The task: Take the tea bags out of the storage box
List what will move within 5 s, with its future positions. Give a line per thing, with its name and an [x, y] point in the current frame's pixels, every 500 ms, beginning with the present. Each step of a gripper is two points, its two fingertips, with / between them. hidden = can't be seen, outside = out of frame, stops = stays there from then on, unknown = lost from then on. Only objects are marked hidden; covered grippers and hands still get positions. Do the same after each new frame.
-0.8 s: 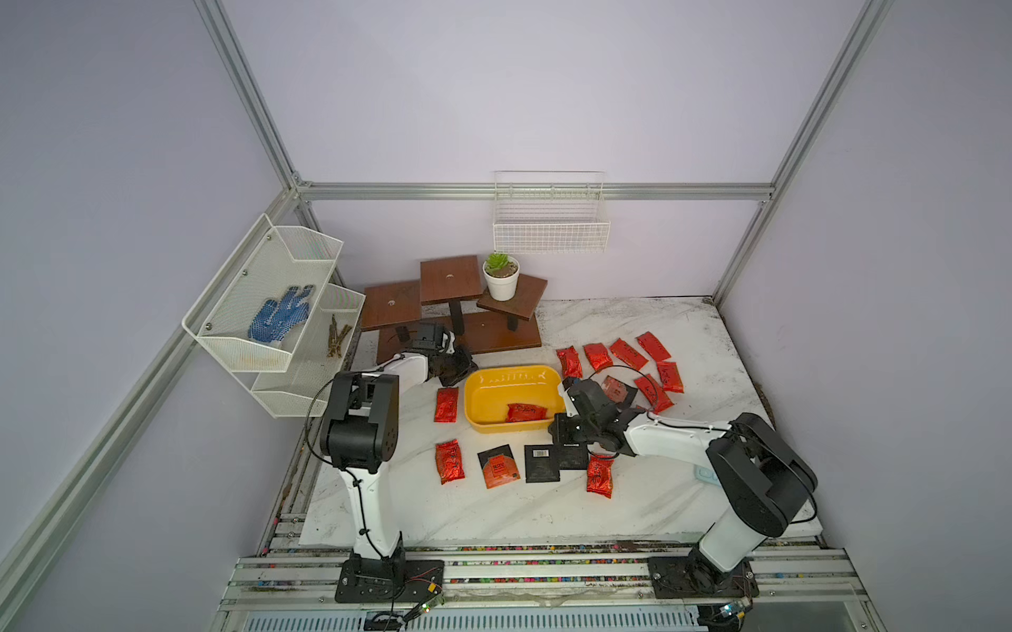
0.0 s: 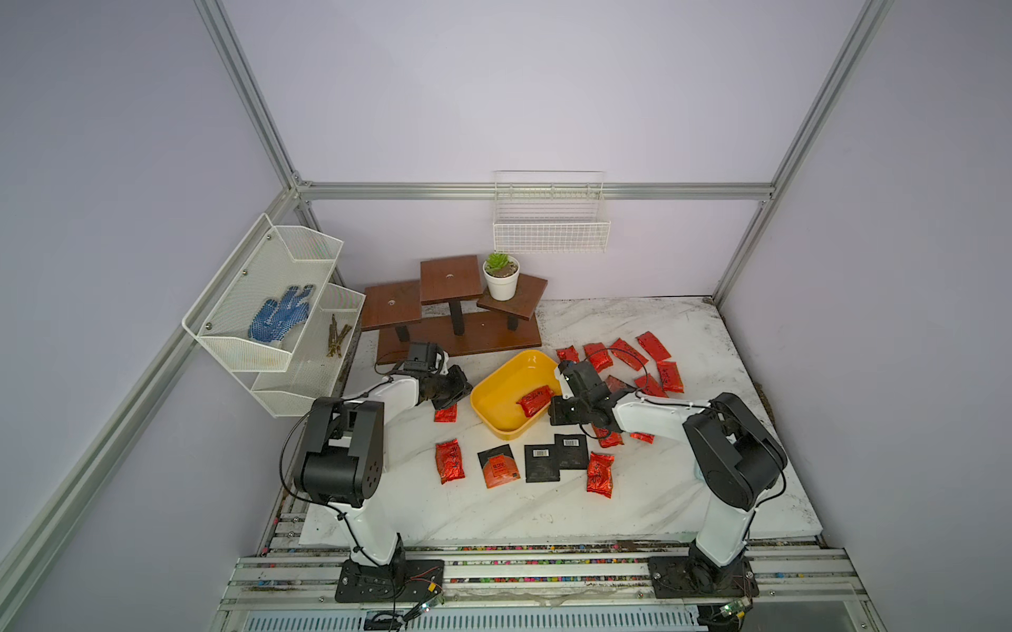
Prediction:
red tea bag: [534, 400] [531, 384] [522, 381] [522, 381] [522, 381] hidden hidden hidden hidden hidden hidden
robot's left gripper: [471, 391]/[474, 388] [480, 413]/[483, 410] [473, 428]/[482, 422] [451, 401]/[471, 392] [433, 400]/[458, 389] [431, 409]/[457, 398] [435, 414]/[460, 403] [439, 416]/[463, 405] [441, 416]/[465, 405] [454, 412]/[478, 402] [472, 413]/[495, 404]
robot's right gripper: [550, 411]/[551, 411] [545, 400]/[547, 400] [545, 395]/[551, 395] [540, 364]/[558, 361] [497, 378]/[525, 370] [500, 380]/[530, 370] [500, 383]/[526, 374] [508, 381]/[515, 378] [512, 380]/[515, 379] [552, 363]/[555, 363] [616, 438]/[618, 437]

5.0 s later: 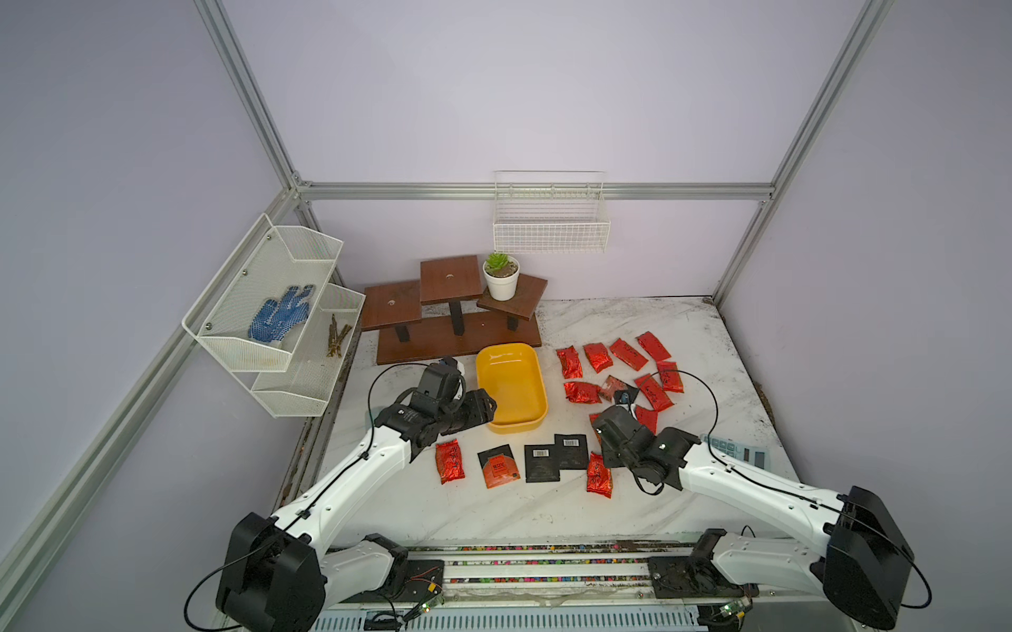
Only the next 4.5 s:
robot's left gripper: [472, 413]/[496, 405] [477, 414]/[501, 406] [459, 365]/[495, 354] [430, 321]/[475, 319] [386, 387]/[428, 383] [377, 398]/[417, 394] [374, 383]/[414, 379] [377, 389]/[415, 384] stops
robot's right gripper: [618, 442]/[620, 441] [620, 467]/[635, 469] [613, 415]/[654, 423] [612, 348]/[660, 343] [647, 355]/[691, 363] [661, 388]/[702, 400] [653, 387]/[693, 394] [652, 378]/[692, 386] stops

